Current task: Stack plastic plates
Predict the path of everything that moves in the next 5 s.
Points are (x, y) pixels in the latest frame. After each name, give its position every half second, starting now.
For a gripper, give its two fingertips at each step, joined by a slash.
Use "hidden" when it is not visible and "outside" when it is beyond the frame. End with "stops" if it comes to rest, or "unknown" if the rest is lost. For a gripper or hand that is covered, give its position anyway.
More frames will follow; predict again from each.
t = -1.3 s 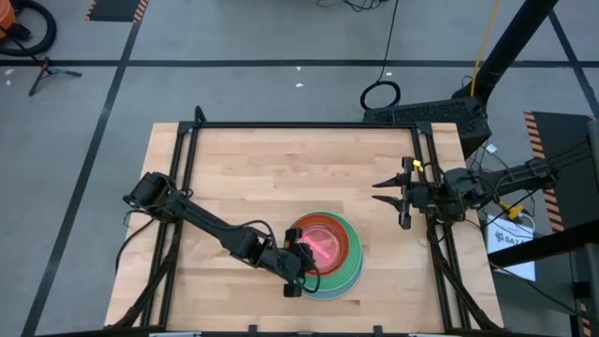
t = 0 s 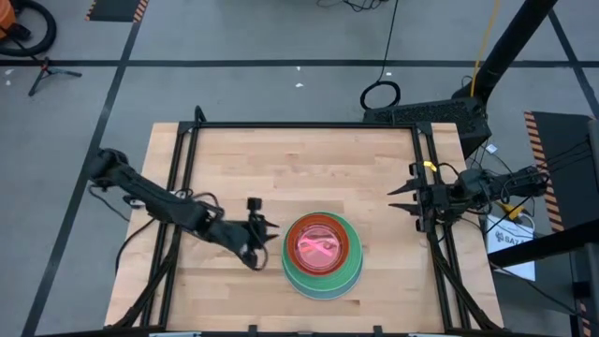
robot's left gripper: (281, 228)/(280, 236) (260, 203)/(260, 211) (246, 187)/(248, 195) (240, 184)/(241, 191) (234, 185)/(235, 191) stops
robot's right gripper: (388, 205)/(387, 196) (389, 205)/(388, 196) (386, 197)/(386, 189) (387, 194)/(387, 186) (375, 194)/(376, 187) stops

